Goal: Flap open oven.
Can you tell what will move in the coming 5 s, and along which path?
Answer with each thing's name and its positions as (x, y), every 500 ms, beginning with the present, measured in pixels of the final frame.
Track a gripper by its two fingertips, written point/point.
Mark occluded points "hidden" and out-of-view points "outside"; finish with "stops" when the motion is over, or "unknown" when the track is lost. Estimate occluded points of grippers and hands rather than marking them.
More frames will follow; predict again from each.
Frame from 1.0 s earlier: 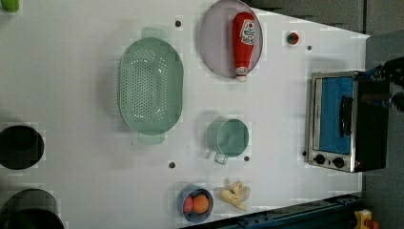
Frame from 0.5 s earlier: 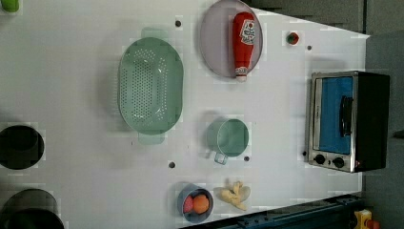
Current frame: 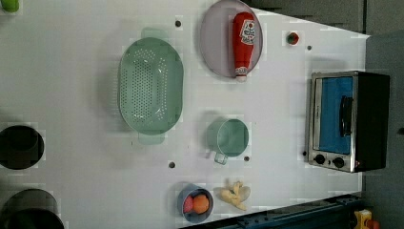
blue oven door with black handle: (335, 116) (335, 116) (335, 116) (335, 116) (335, 116) (335, 116) (335, 116) (331, 115) (325, 115) (320, 115) (308, 114)
black robot gripper: (398, 132)/(401, 132) (370, 143)/(374, 147) (363, 129)/(368, 133) (356, 123)/(362, 126) (350, 121)/(356, 124) (344, 120)/(350, 122) (344, 118)/(349, 120) (334, 117)/(340, 118) (322, 117)/(328, 118) (310, 116)/(316, 117) (290, 115)/(296, 116)

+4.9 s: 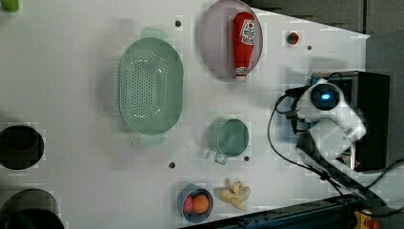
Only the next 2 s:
blue oven door with black handle: (310, 114) (301, 114) stops
black robot gripper: (293, 115)/(299, 116) (281, 114)/(287, 116) (283, 109)/(290, 111) (304, 96)/(313, 100) (319, 88)/(328, 92)

